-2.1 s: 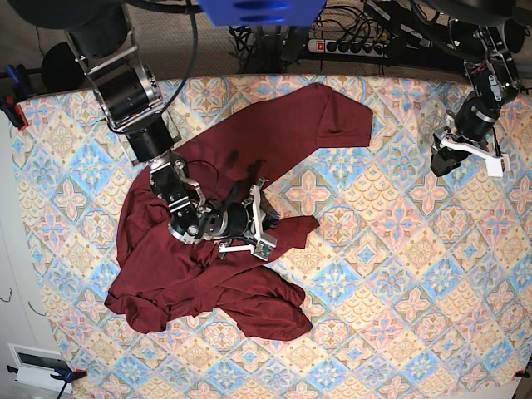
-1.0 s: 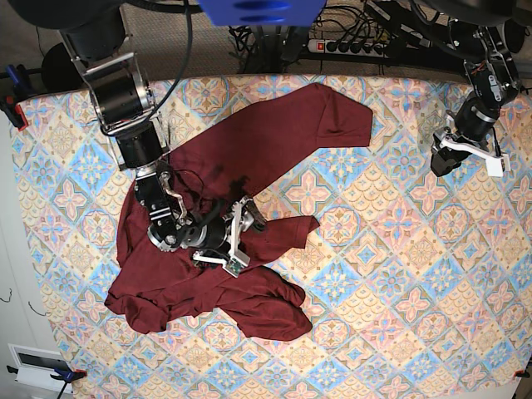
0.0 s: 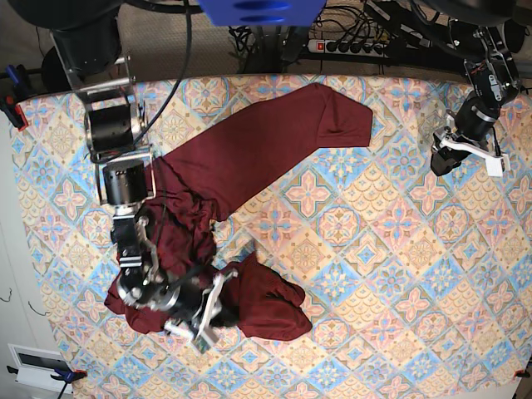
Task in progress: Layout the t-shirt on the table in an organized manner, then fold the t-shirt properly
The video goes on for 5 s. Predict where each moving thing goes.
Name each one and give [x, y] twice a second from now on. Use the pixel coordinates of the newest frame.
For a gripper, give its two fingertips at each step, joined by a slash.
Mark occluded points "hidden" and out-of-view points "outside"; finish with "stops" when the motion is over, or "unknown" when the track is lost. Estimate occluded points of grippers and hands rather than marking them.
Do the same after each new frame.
robot's left gripper: [440, 162]/[431, 166] [439, 162]/[431, 166] [439, 162]/[431, 167] [440, 162]/[431, 167] [440, 163]/[431, 168] [440, 163]/[431, 168] [437, 165]/[428, 170] [437, 167]/[429, 171] [442, 188]/[433, 192] [441, 199]/[433, 203] [426, 194]/[418, 198]
robot's right gripper: [233, 308]/[233, 309] [160, 383]/[148, 387] [208, 311]/[187, 329] [271, 273]/[257, 293] [264, 242]/[250, 259] [251, 280]/[235, 295] [243, 264]/[227, 276] [251, 267]/[250, 267] [248, 232]/[247, 232] [251, 212]/[250, 213] [253, 220]/[239, 238]

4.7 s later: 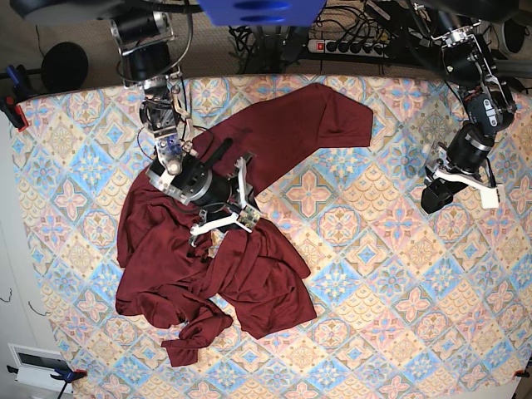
dark red long-sleeved t-shirt: [224, 219] [224, 219] [224, 219] [224, 219] [224, 219] [224, 219] [229, 215] [236, 211] [240, 208] stops
robot's left gripper: [431, 199]/[423, 203] [426, 193]/[417, 198] [426, 193]/[417, 197] [426, 193]/[417, 197] [425, 188]/[416, 193] [425, 189]/[417, 193] [425, 189]/[417, 193] [421, 195]/[412, 199] [377, 187]/[367, 190] [365, 178]/[339, 182] [344, 188]/[320, 196]
robot's right gripper: [248, 212]/[242, 220] [261, 220]/[247, 238] [258, 213]/[244, 230] [283, 207]/[271, 224] [285, 209]/[274, 222] [271, 216]/[261, 230] [254, 224]/[253, 225] [287, 183]/[286, 184] [284, 157]/[284, 159] [265, 169]/[256, 183] [260, 169]/[251, 183]

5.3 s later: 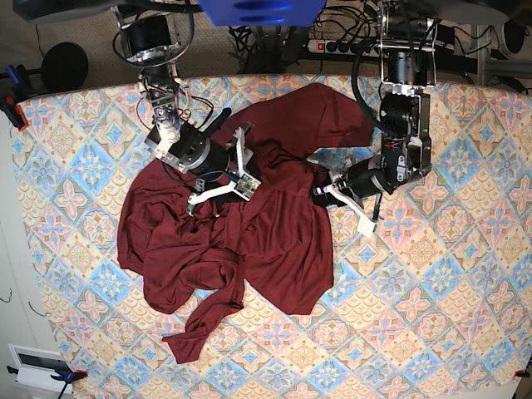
dark red long-sleeved t-shirt: [241, 208] [255, 212] [295, 211] [325, 208] [329, 207] [332, 206] [332, 206] [320, 209] [281, 209] [247, 209] [247, 209]
robot's left gripper: [316, 193]/[316, 193] [430, 229]/[429, 230] [522, 201]/[522, 202] outside outside/[527, 165] [525, 143]/[516, 161] [523, 142]/[514, 161] [520, 143]/[511, 161] [498, 155]/[487, 172] [447, 211]/[430, 223] [413, 198]/[389, 191]
robot's right gripper: [251, 178]/[241, 192] [240, 179]/[230, 192] [216, 188]/[204, 199] [200, 208]/[188, 218] [202, 203]/[183, 218] [212, 246]/[193, 254] [223, 233]/[205, 239] [214, 247]/[213, 247] [106, 236]/[105, 236] [79, 216]/[78, 216] [80, 216]/[79, 216]

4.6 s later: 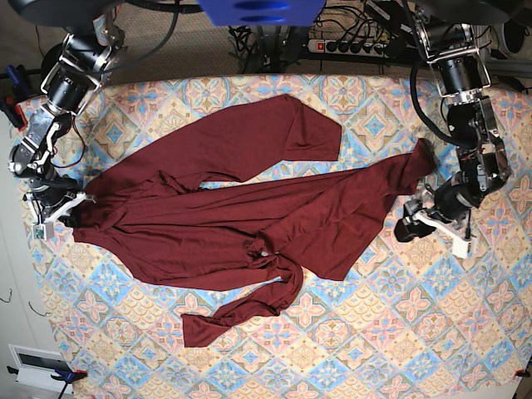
dark red long-sleeved t-shirt: [247, 209] [247, 209] [247, 209] [246, 210] [254, 212] [256, 216] [253, 221] [251, 225] stops
robot's left gripper: [418, 221]/[398, 228] [415, 197]/[391, 188] [411, 174]/[389, 158] [408, 162]/[407, 161] [454, 233]/[454, 233] [455, 351]/[454, 351] [431, 394]/[423, 397] [458, 293]/[441, 296] [390, 268]/[373, 276] [362, 271]/[347, 280] [362, 262]/[347, 272]
robot's right gripper: [79, 217]/[78, 217] [80, 216]/[79, 216] [86, 215]/[85, 215] [86, 215]/[85, 215] [92, 215]/[91, 215] [106, 208]/[105, 208] [117, 227]/[116, 227] stops

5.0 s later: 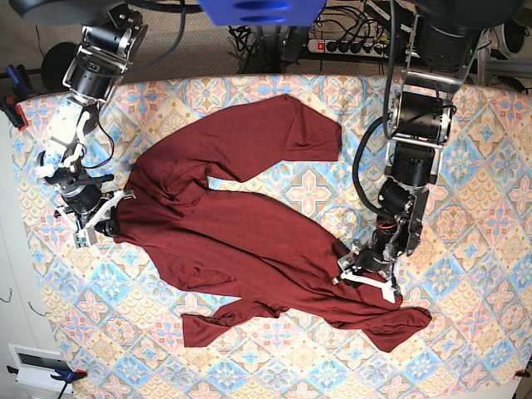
dark red long-sleeved t-shirt: [251, 225] [251, 225] [250, 225] [251, 223] [255, 219] [258, 217] [258, 216] [258, 215] [258, 213] [267, 212] [278, 211]
robot's left gripper: [359, 262]/[344, 272] [375, 260]/[363, 273] [336, 263]/[335, 263] [349, 286]/[348, 287] [403, 253]/[402, 253] [382, 248]/[367, 254] [422, 199]/[400, 214] [409, 218]/[391, 238] [354, 244]/[352, 245] [444, 207]/[443, 208] [459, 168]/[457, 169]
robot's right gripper: [116, 225]/[115, 225] [117, 225]/[116, 225] [116, 226]/[115, 226] [115, 221]/[114, 221] [115, 218]/[114, 219] [116, 217]/[115, 218] [117, 217]/[115, 218] [116, 218]/[115, 218] [116, 216]/[115, 217] [117, 222]/[116, 223] [104, 234]/[103, 234]

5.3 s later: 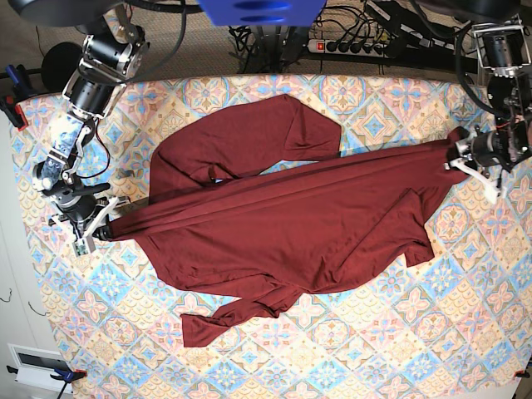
dark red long-sleeved t-shirt: [281, 209] [283, 207] [264, 210] [264, 210] [263, 210] [263, 210] [263, 210] [263, 210] [272, 214] [272, 215] [266, 213]
robot's left gripper: [452, 153]/[449, 154] [458, 157]/[447, 161] [472, 215]/[461, 221] [425, 231]/[414, 237] [404, 253]/[404, 253] [471, 302]/[471, 302] [426, 253]/[406, 266] [405, 240]/[380, 255] [446, 304]/[444, 306] [474, 293]/[444, 312] [414, 226]/[378, 239]
robot's right gripper: [103, 227]/[102, 227] [97, 217]/[96, 217] [92, 218]/[91, 218] [92, 218]/[92, 218] [93, 218]/[92, 218] [88, 222]/[87, 222] stops

